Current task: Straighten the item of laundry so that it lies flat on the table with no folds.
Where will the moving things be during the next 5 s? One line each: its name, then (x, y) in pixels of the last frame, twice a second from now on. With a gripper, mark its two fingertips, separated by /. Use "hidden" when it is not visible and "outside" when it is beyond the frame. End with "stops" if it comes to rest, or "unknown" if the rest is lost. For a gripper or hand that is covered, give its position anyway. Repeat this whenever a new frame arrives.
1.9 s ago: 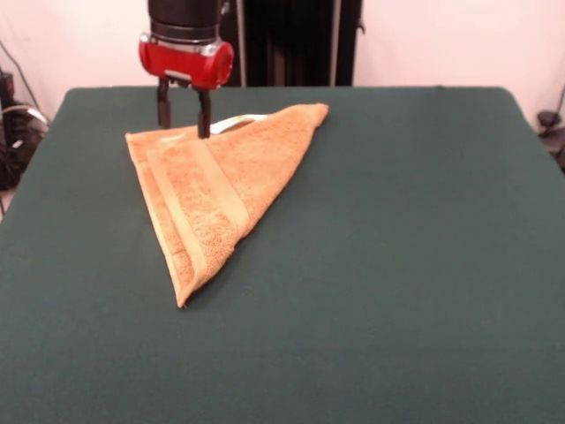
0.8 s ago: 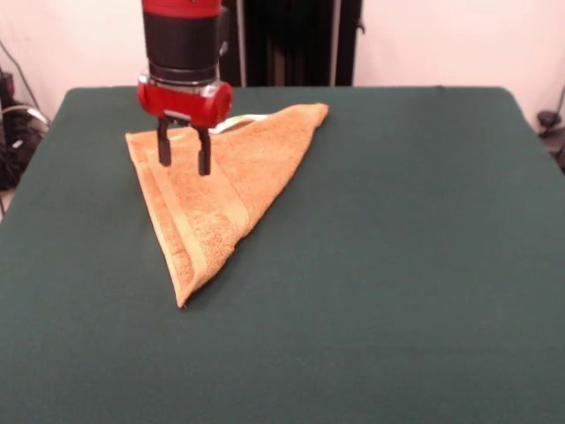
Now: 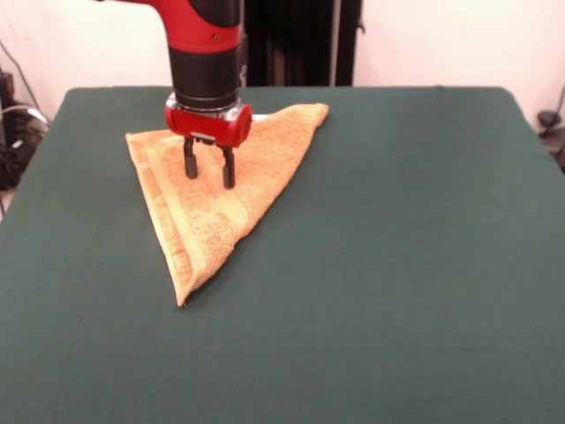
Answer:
gripper: (227, 183)/(201, 177) (226, 186)/(200, 179) (226, 186)/(200, 179) (212, 182)/(186, 175) (179, 170)/(154, 162) (183, 166)/(157, 159) (204, 171)/(176, 165) (224, 193)/(197, 187) (223, 194)/(196, 188) (203, 191)/(202, 191) (203, 191)/(203, 191)

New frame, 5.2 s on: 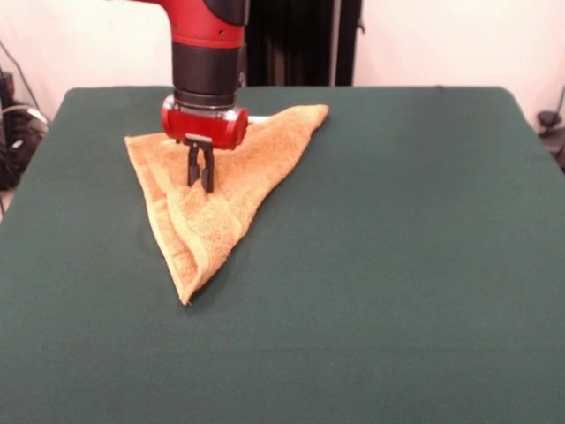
orange towel: (215, 184) (228, 184) (248, 183) (248, 185) (246, 194) (246, 194) (248, 196) (250, 197) (252, 196) (269, 194) (280, 194)
gripper: (204, 189)/(204, 189) (217, 176)/(217, 176) (252, 153)/(252, 153) (247, 153)/(238, 151) (244, 165)/(214, 158) (255, 171)/(224, 165) (244, 181)/(243, 181) (255, 183)/(255, 183) (282, 174)/(282, 174) (328, 115)/(328, 115) (343, 107)/(343, 107)

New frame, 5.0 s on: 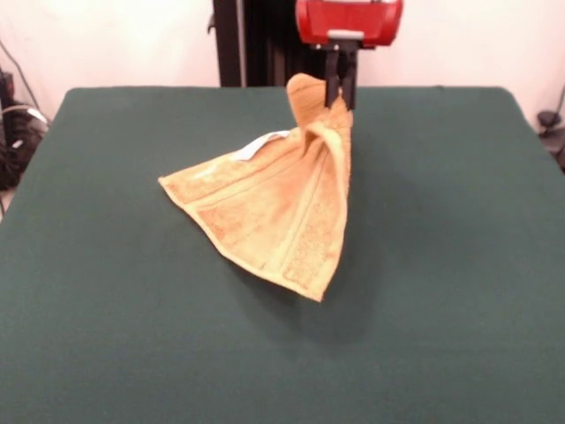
orange towel: (280, 194) (275, 201) (282, 204) (343, 206) (358, 212) stops
gripper: (343, 107)/(343, 107) (320, 131)/(320, 131) (350, 140)/(350, 140) (437, 139)/(434, 139) (456, 152)/(422, 146) (439, 154)/(406, 147) (372, 161)/(342, 152) (334, 174)/(307, 164) (372, 177)/(344, 168) (396, 187)/(370, 178) (398, 191)/(372, 182)

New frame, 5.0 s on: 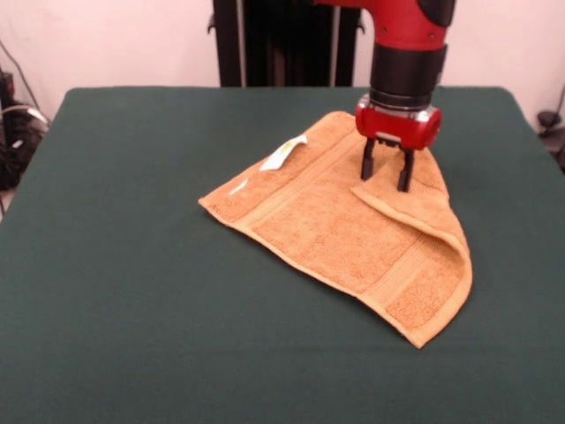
orange towel: (359, 214) (359, 214) (371, 214) (384, 213) (392, 212) stops
gripper: (398, 191)/(372, 182) (398, 191)/(372, 182) (410, 193)/(385, 183) (443, 191)/(418, 182) (452, 191)/(427, 181) (454, 190)/(428, 180) (466, 180)/(461, 178) (475, 178)/(466, 175) (495, 176)/(467, 168) (495, 175)/(479, 171) (486, 173)/(486, 173)

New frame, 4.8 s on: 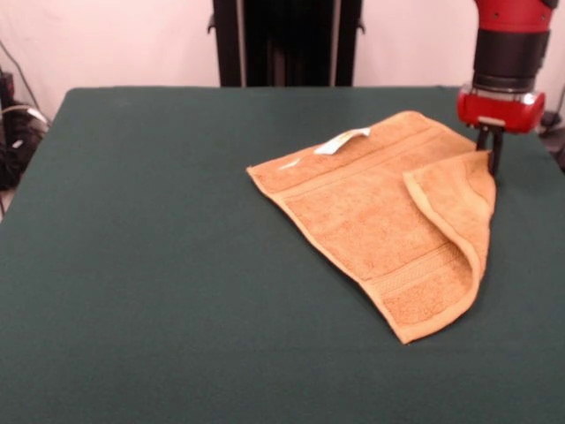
orange towel: (395, 210) (395, 210) (408, 209) (420, 208) (421, 209) (422, 209) (423, 208) (424, 207) (429, 213) (432, 220) (435, 222)
gripper: (485, 173)/(485, 173) (486, 173)/(486, 173) (510, 174)/(510, 174) (531, 168)/(531, 168) (553, 172)/(518, 172) outside/(536, 170) outside/(544, 170) outside/(533, 166) outside/(560, 162) outside/(563, 179) outside

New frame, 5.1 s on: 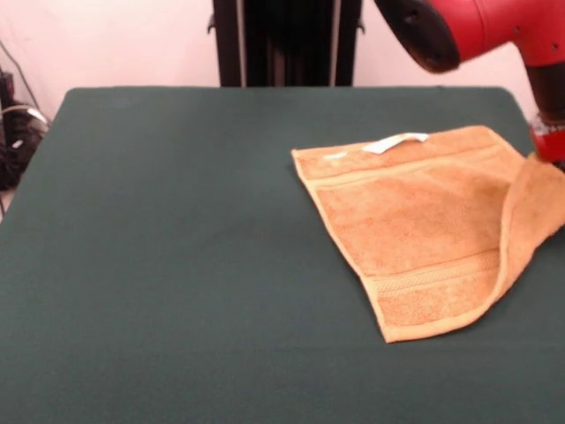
orange towel: (435, 222) (443, 225) (447, 227) stops
gripper: outside outside outside outside outside (528, 42)/(471, 46) (455, 90)/(406, 89) (410, 124)/(367, 120) (369, 140)/(328, 133) (382, 160)/(343, 154) (471, 165)/(431, 162)

